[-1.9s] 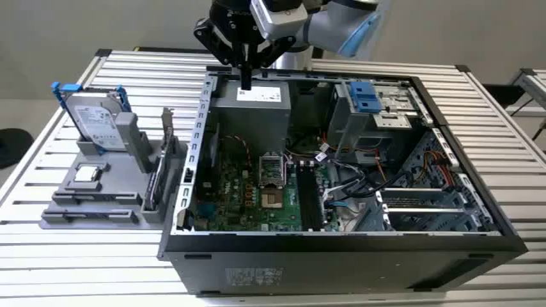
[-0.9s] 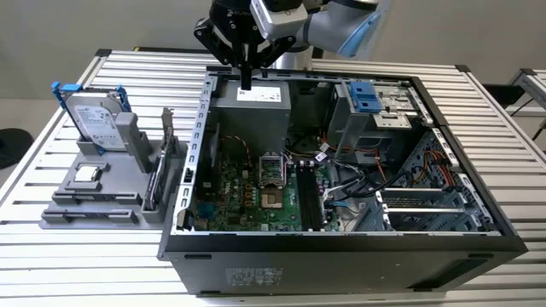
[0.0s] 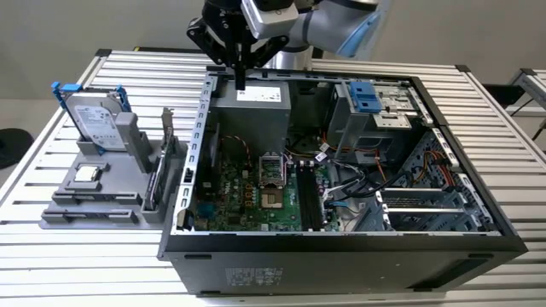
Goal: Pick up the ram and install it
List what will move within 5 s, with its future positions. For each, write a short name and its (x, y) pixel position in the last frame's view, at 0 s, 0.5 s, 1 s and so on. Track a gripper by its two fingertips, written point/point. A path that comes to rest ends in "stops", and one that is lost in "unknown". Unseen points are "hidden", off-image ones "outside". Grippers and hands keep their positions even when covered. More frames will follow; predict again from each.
gripper: (241, 86)/(241, 86) (235, 86)/(235, 86) (229, 86)/(229, 86) (221, 86)/(221, 86) (214, 86)/(214, 86) (208, 86)/(208, 86) (201, 85)/(201, 85) (194, 85)/(194, 85) (185, 85)/(185, 85) (177, 85)/(177, 85) (170, 85)/(170, 85)

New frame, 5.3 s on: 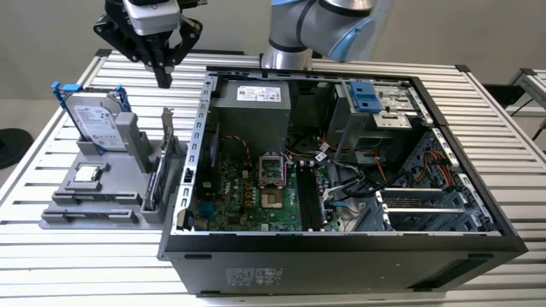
gripper: (165, 84)/(165, 84) (156, 84)/(156, 84) (148, 84)/(148, 84) (141, 84)/(141, 84) (133, 84)/(133, 84) (125, 83)/(125, 83) (117, 83)/(117, 83) (109, 83)/(109, 83) (100, 83)/(100, 83) (93, 82)/(93, 82) (85, 82)/(85, 82)

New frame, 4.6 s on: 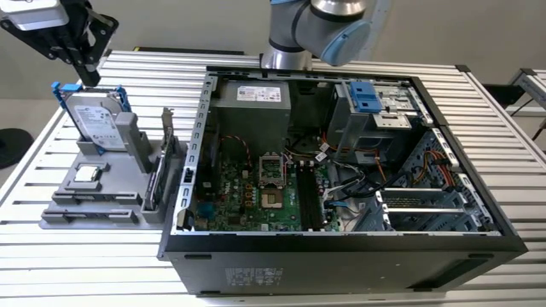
gripper: (91, 82)/(91, 82) (84, 82)/(84, 82) (76, 82)/(76, 82) (69, 82)/(69, 82) (66, 82)/(66, 82) (65, 82)/(65, 82) (64, 85)/(64, 85) (62, 87)/(62, 87) (59, 91)/(59, 91) (56, 95)/(56, 95) (52, 100)/(52, 100)

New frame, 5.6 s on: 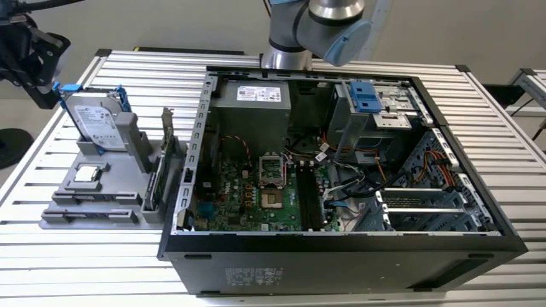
gripper: (49, 105)/(49, 105) (47, 108)/(47, 108) (44, 112)/(44, 112) (40, 117)/(40, 117) (37, 122)/(37, 122) (34, 125)/(34, 125) stops

